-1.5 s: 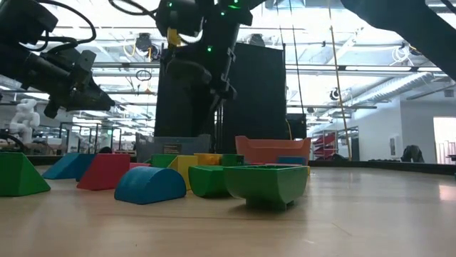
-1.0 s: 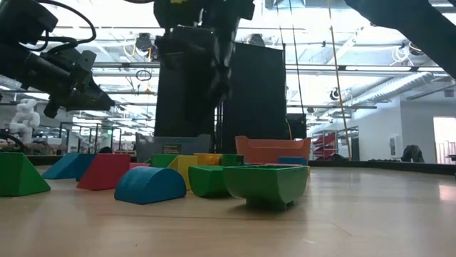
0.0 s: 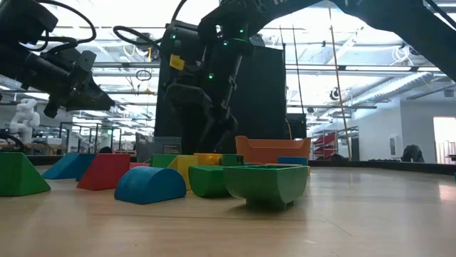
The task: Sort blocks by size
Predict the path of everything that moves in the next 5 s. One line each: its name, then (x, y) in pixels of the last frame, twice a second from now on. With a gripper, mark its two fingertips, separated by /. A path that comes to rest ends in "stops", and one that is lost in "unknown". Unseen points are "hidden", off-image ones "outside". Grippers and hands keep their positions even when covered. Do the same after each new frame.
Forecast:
robot's left gripper: (109, 108)/(113, 104) (109, 108)/(113, 104) (109, 108)/(113, 104) (109, 108)/(113, 104) (109, 108)/(113, 104) (106, 109)/(111, 106) (84, 134)/(84, 134) (89, 133)/(89, 133) (97, 154)/(97, 154) (136, 159)/(136, 159) (142, 146)/(142, 146)
robot's right gripper: (180, 162)/(195, 164) (183, 162)/(193, 164) (184, 162)/(188, 163) (161, 108)/(164, 110) (179, 95)/(180, 96) (152, 78)/(155, 81) (174, 34)/(176, 38) (192, 9)/(193, 14) (192, 9)/(193, 14) outside/(188, 5) outside/(187, 3)

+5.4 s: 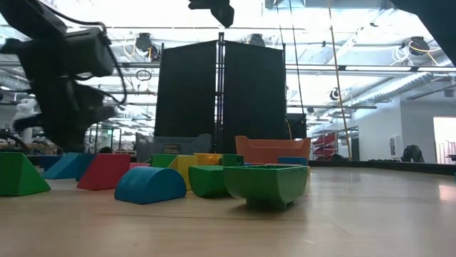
dark blue block: (53, 163) hidden hidden hidden hidden hidden (101, 157) hidden hidden hidden hidden
robot's left gripper: (79, 160)/(79, 160) (65, 162)/(65, 162) (147, 104)/(147, 104) (129, 7)/(129, 7) (114, 7)/(114, 7) (115, 9)/(115, 9) (114, 14)/(114, 14) stops
robot's right gripper: outside/(188, 4) outside/(187, 2) outside/(189, 2) (201, 18)/(201, 18) (129, 60)/(130, 65) (82, 109)/(106, 122) (99, 147)/(122, 151) (93, 168)/(116, 168) (87, 155)/(111, 157) (81, 146)/(103, 146) (72, 152)/(95, 150)

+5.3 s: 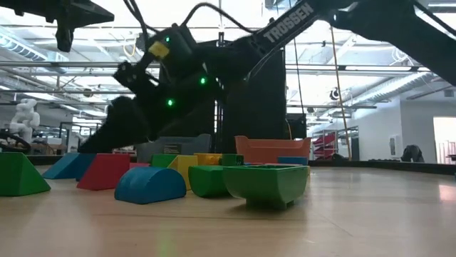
robot's left gripper: (114, 18)/(114, 18) (114, 21)/(114, 21) (114, 21)/(114, 21) (114, 21)/(114, 21) (113, 23)/(113, 23) (113, 25)/(113, 25) (113, 26)/(113, 26) (113, 26)/(113, 26) stops
robot's right gripper: (76, 148)/(97, 146) (74, 166)/(95, 163) (86, 170)/(95, 170) (107, 109)/(115, 112) (167, 122)/(174, 124) (159, 115)/(173, 123) (95, 94)/(107, 107) (42, 111)/(57, 119) (31, 169)/(47, 170) (54, 179)/(59, 178) (75, 166)/(75, 166)

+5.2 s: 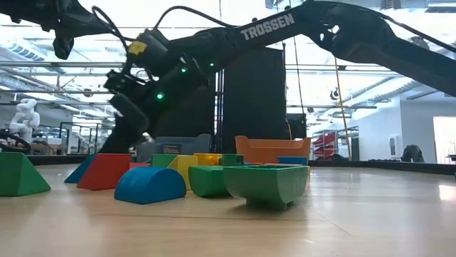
robot's right gripper: (99, 155)/(99, 155) (146, 111)/(146, 111) (177, 120)/(178, 121) (151, 89)/(155, 96) (134, 132)/(142, 135) (126, 150)/(148, 153) (138, 189)/(161, 185) (144, 189)/(153, 186) (159, 143)/(166, 143) (191, 122)/(197, 123) (185, 123)/(199, 127)

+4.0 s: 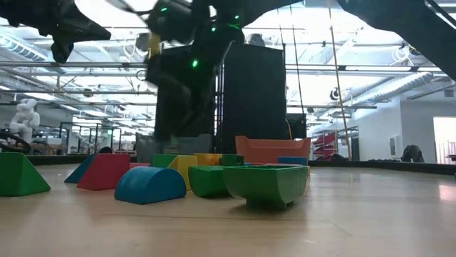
robot's right gripper: (159, 143)/(166, 143) (191, 122)/(197, 123) (185, 123)/(199, 127) (106, 88)/(121, 99) (59, 113)/(91, 121) (73, 179)/(110, 178) (69, 174)/(100, 173) (92, 171)/(105, 170) (136, 103)/(143, 105) (176, 120)/(188, 123) (147, 95)/(157, 112)

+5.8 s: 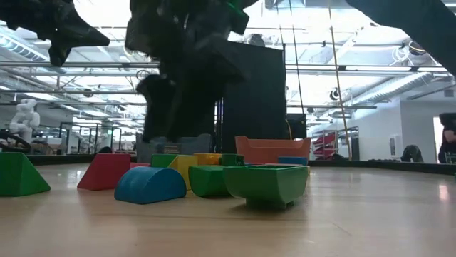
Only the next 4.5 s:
green wooden block: (166, 168) (156, 168) (138, 163) (143, 144) (165, 113) hidden hidden hidden hidden hidden
red triangular block: (105, 172) (103, 173) (98, 175) stops
low red block: (138, 171) (138, 171) hidden (99, 171) stops
robot's right gripper: (153, 138)/(135, 141) (158, 185)/(142, 179) (145, 183)/(143, 181) (148, 142)/(148, 142) (170, 116)/(173, 116) (181, 114)/(192, 118) (144, 90)/(150, 105) (95, 99)/(94, 98) (88, 132)/(82, 126) (90, 164)/(80, 153)

